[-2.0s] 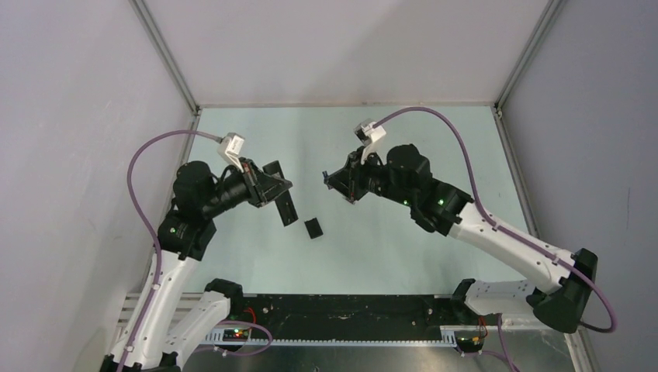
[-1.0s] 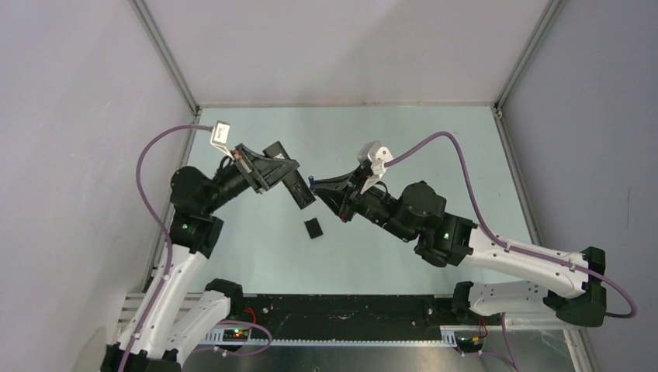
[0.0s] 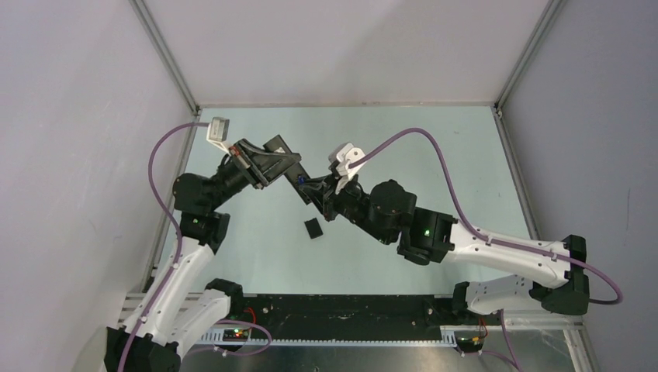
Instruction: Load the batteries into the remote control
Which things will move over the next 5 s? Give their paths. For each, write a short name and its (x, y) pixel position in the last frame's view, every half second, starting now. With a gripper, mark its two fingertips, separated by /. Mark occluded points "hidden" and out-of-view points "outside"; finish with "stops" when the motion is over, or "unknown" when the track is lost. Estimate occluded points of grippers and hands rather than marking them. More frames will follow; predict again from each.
blue battery: (301, 182) (303, 187) (304, 188) (306, 189) hidden hidden (311, 193) (311, 193) hidden (311, 193) (311, 193)
robot's right gripper: (302, 183)/(303, 182) (304, 187)/(305, 186) (303, 188)/(305, 185) (303, 190)/(309, 184) (301, 191)/(312, 183) (310, 179)/(326, 171) (314, 177)/(343, 174) (297, 183)/(320, 194) (297, 187)/(316, 202) (298, 182)/(314, 199) (299, 180)/(313, 196)

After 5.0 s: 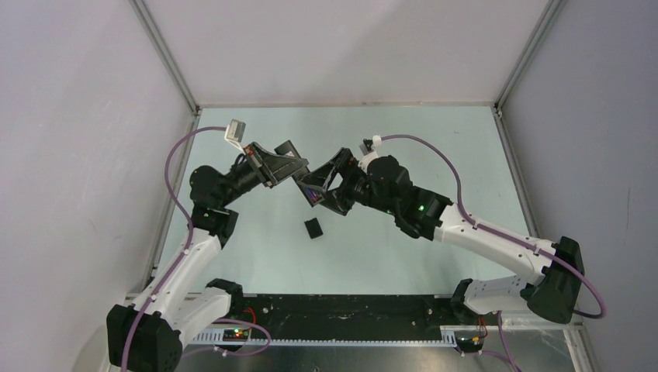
black remote control: (300, 174) (299, 174) (299, 173) (298, 172) (299, 172) (299, 172) (298, 172) (300, 177) (301, 190) stops
blue battery: (311, 193) (310, 194) (309, 194) (308, 192) hidden hidden hidden (308, 197) (306, 211) stops
robot's left gripper: (307, 159)/(307, 159) (306, 159)/(306, 159) (306, 158)/(306, 158) (305, 157)/(305, 156) (307, 158)/(306, 157) (305, 156)/(305, 155) (306, 157)/(306, 157) (307, 163)/(307, 163) (310, 178)/(309, 178) stops
robot's right gripper: (299, 180)/(313, 196) (299, 183)/(310, 196) (301, 185)/(308, 194) (300, 185)/(307, 193) (296, 187)/(303, 193) (293, 187)/(304, 199) (291, 183)/(304, 196) (305, 183)/(320, 193) (306, 197)/(320, 196) (295, 202)/(300, 202) (294, 201)/(296, 201)

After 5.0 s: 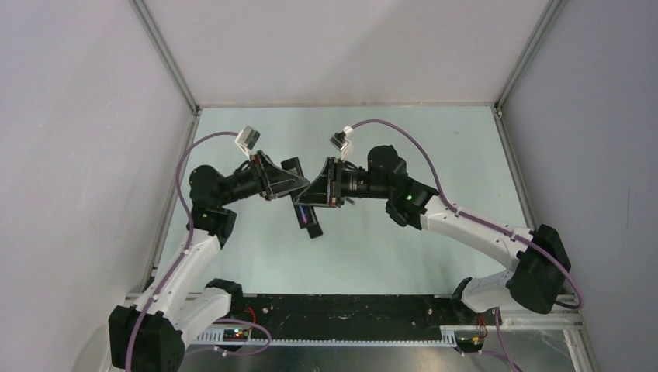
black remote control: (299, 192) (301, 179) (301, 184) (301, 186) (301, 187) (297, 193) (297, 198) (298, 201) stops
blue battery: (303, 215) (303, 200) (304, 203) (305, 205) (305, 206) (301, 211) (300, 216) stops
robot's left gripper: (309, 181)/(308, 179) (309, 176)/(308, 173) (307, 173)/(306, 168) (304, 168)/(304, 167) (304, 170)/(304, 169) (300, 181)/(300, 179) (300, 184)/(300, 183) (302, 189)/(302, 188) stops
robot's right gripper: (294, 200)/(296, 200) (295, 185)/(296, 187) (296, 189)/(297, 191) (296, 189)/(297, 191) (303, 186)/(315, 195) (347, 178)/(355, 180) (354, 184)/(354, 184) (354, 187)/(354, 187) (350, 194)/(350, 194) (343, 202)/(343, 202) (345, 207)/(345, 207)

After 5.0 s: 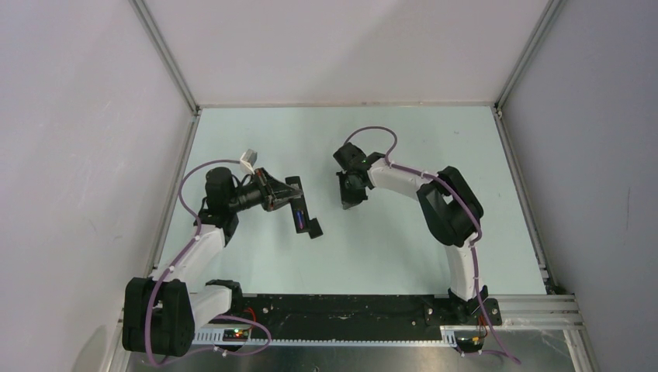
black remote control: (298, 204) (297, 204) (297, 205) (297, 206) (299, 216) (311, 225) stops
blue battery: (299, 221) (299, 221) (299, 222) (298, 223) (301, 232) (310, 242) stops
dark battery: hidden (349, 202) (349, 203) (350, 203) (347, 214) (327, 238) (316, 247) stops
robot's left gripper: (301, 192)/(302, 191) (301, 192)/(301, 191) (301, 193)/(301, 192) (300, 194)/(301, 192) (302, 203)/(303, 202) (315, 214)/(316, 212) stops
robot's right gripper: (345, 207)/(345, 207) (342, 197)/(357, 198) (348, 204)/(356, 204) (352, 205)/(352, 205) (352, 212)/(352, 212) (331, 240)/(331, 240) (318, 249)/(318, 249) (317, 248)/(317, 248) stops

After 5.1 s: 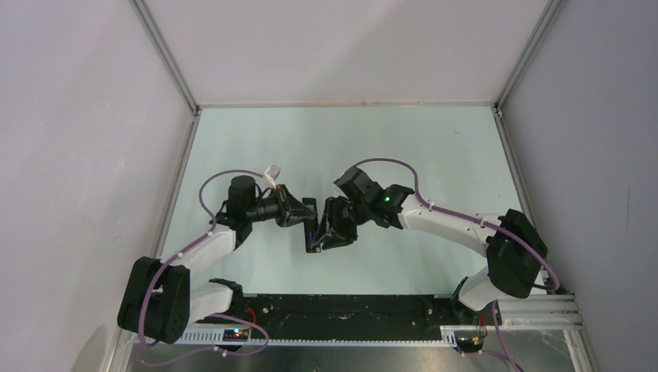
robot's right gripper: (313, 244)/(322, 247) (317, 242)/(326, 241) (326, 257)/(332, 248) (318, 247)/(321, 241) (316, 250)/(321, 244) (318, 250)/(322, 246) (319, 249)/(323, 244) stops

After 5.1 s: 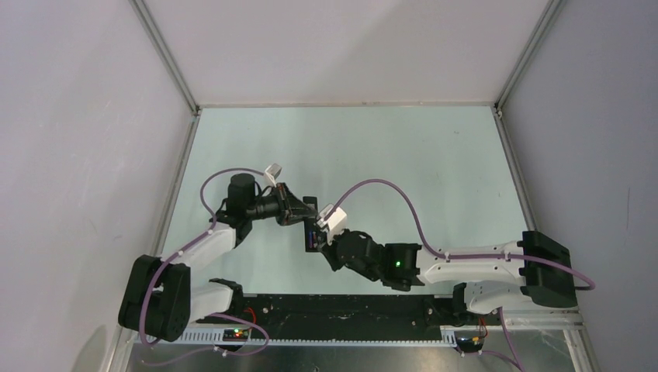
black remote control: (311, 224) (311, 223) (310, 223) (311, 226) (311, 222) (307, 214) (302, 217) (301, 220) (295, 218) (287, 212) (281, 208)
blue battery: (311, 240) (309, 239) (307, 240) (307, 244) (307, 241) (304, 234) (299, 238) (297, 241) (293, 239) (288, 232) (285, 227)
dark battery: (315, 240) (314, 239) (311, 240) (311, 245) (311, 241) (308, 234) (304, 238) (302, 241) (298, 239) (293, 231) (289, 226)
robot's left gripper: (317, 214)/(318, 212) (316, 212)/(317, 211) (316, 209)/(317, 208) (319, 216)/(320, 216) (319, 210)/(319, 210) (314, 201)/(315, 201) (311, 204)/(311, 205) (309, 208)/(309, 209) (309, 206)/(310, 208) (307, 201)/(307, 202) (274, 190)/(275, 189)
robot's right gripper: (318, 244)/(319, 244) (316, 245)/(316, 244) (316, 244)/(317, 243) (323, 241)/(323, 241) (327, 236)/(328, 235) (318, 238)/(332, 232) (303, 243)/(311, 235) (300, 242)/(304, 238) (300, 241)/(304, 237) (310, 241)/(323, 233) (317, 239)/(335, 234)

